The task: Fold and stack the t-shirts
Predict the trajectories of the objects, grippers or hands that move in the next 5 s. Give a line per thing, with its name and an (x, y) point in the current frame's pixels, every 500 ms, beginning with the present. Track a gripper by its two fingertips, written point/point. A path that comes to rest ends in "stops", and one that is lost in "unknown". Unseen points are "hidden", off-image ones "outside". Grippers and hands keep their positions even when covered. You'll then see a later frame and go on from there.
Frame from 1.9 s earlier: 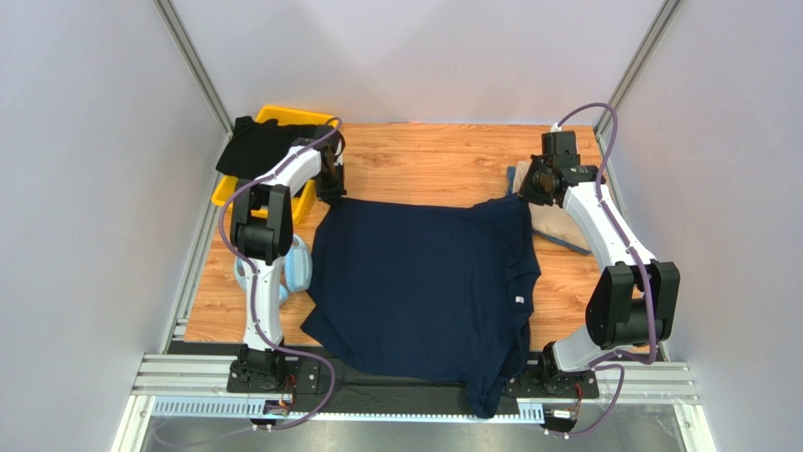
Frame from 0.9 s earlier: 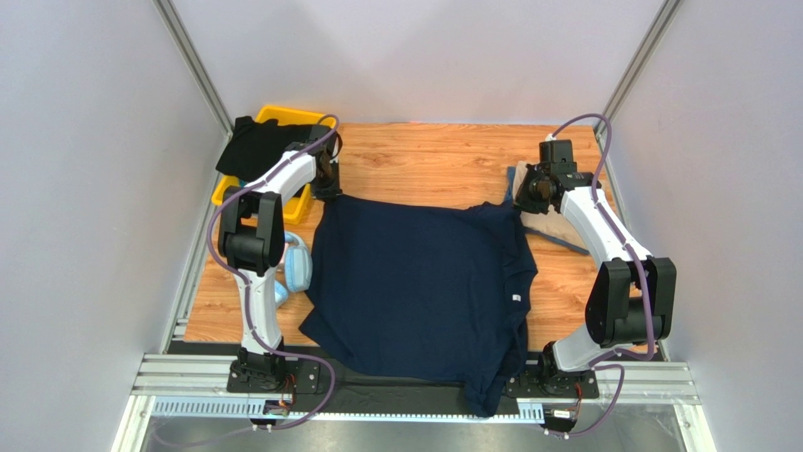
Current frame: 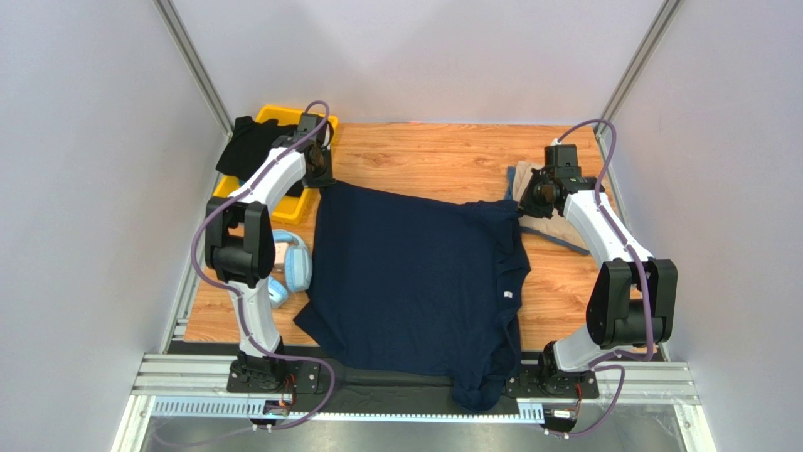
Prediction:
robot's left gripper: (325, 188)/(325, 188) (327, 203)/(340, 202) (325, 197)/(338, 196) (324, 201)/(337, 201) (329, 207)/(342, 207) (327, 204)/(340, 204) (329, 199)/(341, 198) (330, 194)/(342, 193) (341, 201)/(341, 201) (340, 201)/(340, 201) (331, 201)/(344, 201)
robot's right gripper: (520, 210)/(520, 210) (521, 210)/(521, 210) (521, 210)/(521, 210) (523, 209)/(523, 209) (539, 205)/(539, 205) (537, 208)/(537, 208) stops

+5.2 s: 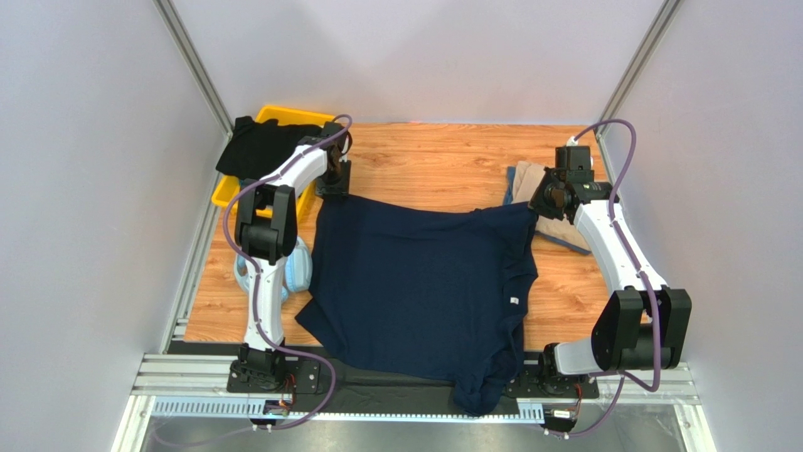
navy t-shirt: (423, 294) (423, 294) (423, 294) (422, 293) (421, 291) (421, 278) (431, 254) (425, 239) (424, 237) (431, 219) (437, 246)
robot's left gripper: (329, 200)/(342, 200) (327, 191)/(341, 192) (327, 196)/(340, 196) (333, 198)/(333, 198) (328, 189)/(328, 189) (314, 173)/(314, 173) (308, 159)/(308, 159) (305, 154)/(305, 154) (298, 151)/(298, 151) (244, 168)/(244, 168) (228, 208)/(228, 208)
robot's right gripper: (532, 208)/(532, 208) (532, 208)/(532, 208) (532, 208)/(532, 208) (530, 208)/(530, 208) (528, 213)/(528, 213) (533, 182)/(533, 182) (541, 126)/(541, 126) (537, 136)/(537, 136) (543, 133)/(543, 133) (607, 130)/(607, 130) (650, 161)/(650, 161)

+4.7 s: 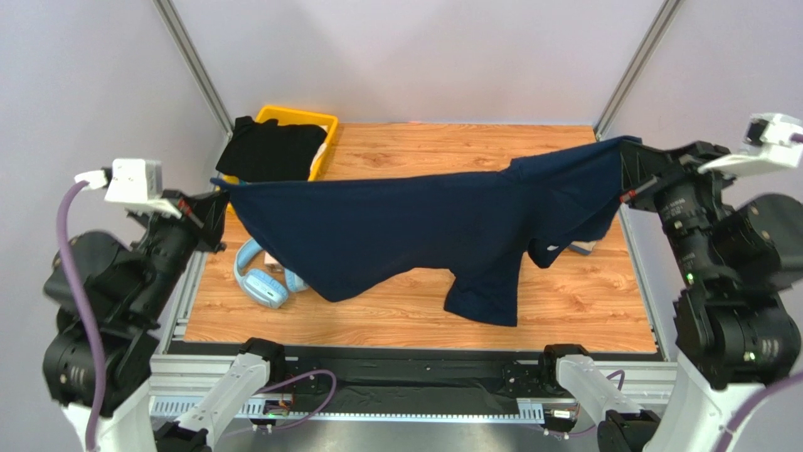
navy t-shirt: (437, 225) (438, 258) (441, 263) (433, 260) (427, 264) (427, 274) (428, 278) stops
robot's left gripper: (227, 187)/(227, 187) (230, 203)/(230, 203) (297, 174)/(297, 174) (308, 181)/(308, 181) (314, 196)/(314, 196) (318, 203)/(318, 203) (319, 228)/(319, 228) (310, 239)/(317, 240) (308, 226)/(318, 227) (334, 209)/(343, 210) (339, 234)/(346, 234)
robot's right gripper: (628, 141)/(628, 141) (662, 157)/(662, 157) (593, 132)/(593, 132) (547, 165)/(547, 165) (534, 182)/(534, 182) (534, 208)/(534, 208) (531, 215)/(531, 215) (528, 225)/(528, 225) (536, 225)/(539, 226) (524, 199)/(530, 202) (501, 216)/(512, 220)

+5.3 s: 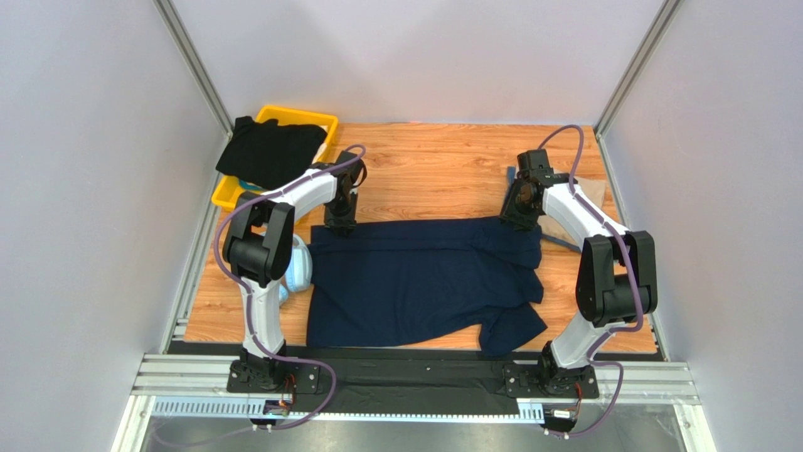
robot's right gripper: (503, 222)/(516, 227) (519, 224)/(544, 234) (530, 240)/(555, 252) (526, 241)/(539, 248) (535, 243)/(536, 243) (519, 263)/(519, 263) (503, 286)/(503, 286) (487, 299)/(494, 300) (494, 241)/(509, 244) (491, 249)/(506, 251) (492, 259)/(505, 261)

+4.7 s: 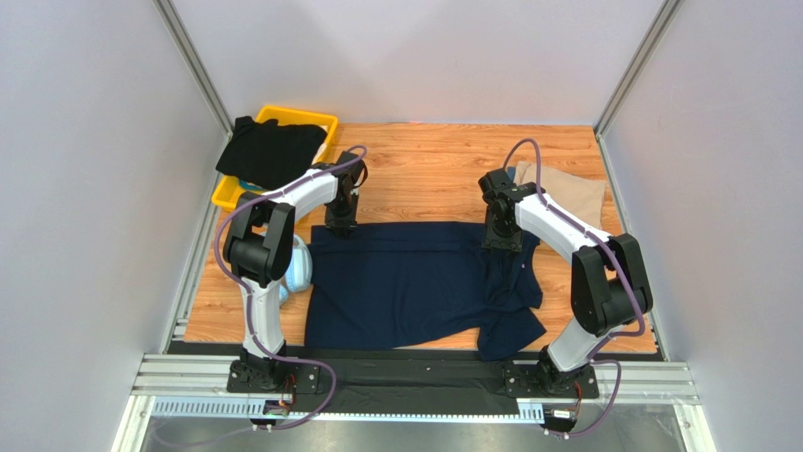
robot's right gripper: (492, 252)/(507, 254) (494, 263)/(495, 263) (477, 270)/(477, 270) (459, 292)/(459, 292) (456, 294)/(470, 291) (482, 250)/(497, 250) (492, 256)/(497, 256) (501, 245)/(503, 245) (499, 244)/(504, 245) (542, 215)/(552, 221) (543, 245)/(544, 246)

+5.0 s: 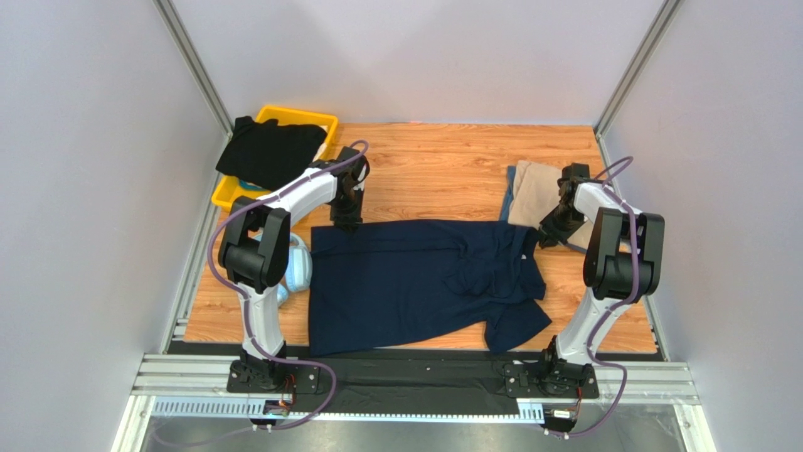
folded tan t-shirt: (556, 203) (561, 180) stops
folded blue t-shirt: (550, 208) (553, 185) stops
robot's left gripper: (351, 231)/(354, 231) (352, 229)/(354, 229) (354, 232)/(360, 232) (358, 233)/(364, 234) (362, 239)/(367, 240) (365, 240)/(365, 240) (364, 241)/(364, 241) (362, 240)/(362, 240) (356, 256)/(356, 256) (359, 243)/(359, 243) (355, 224)/(355, 224)
robot's right gripper: (542, 245)/(544, 246) (542, 217)/(544, 219) (546, 207)/(554, 214) (515, 224)/(521, 228) (525, 241)/(528, 243) (539, 245)/(542, 247) (549, 252)/(549, 252) (550, 245)/(550, 245) (551, 237)/(551, 237) (551, 236)/(551, 236) (549, 227)/(549, 227)

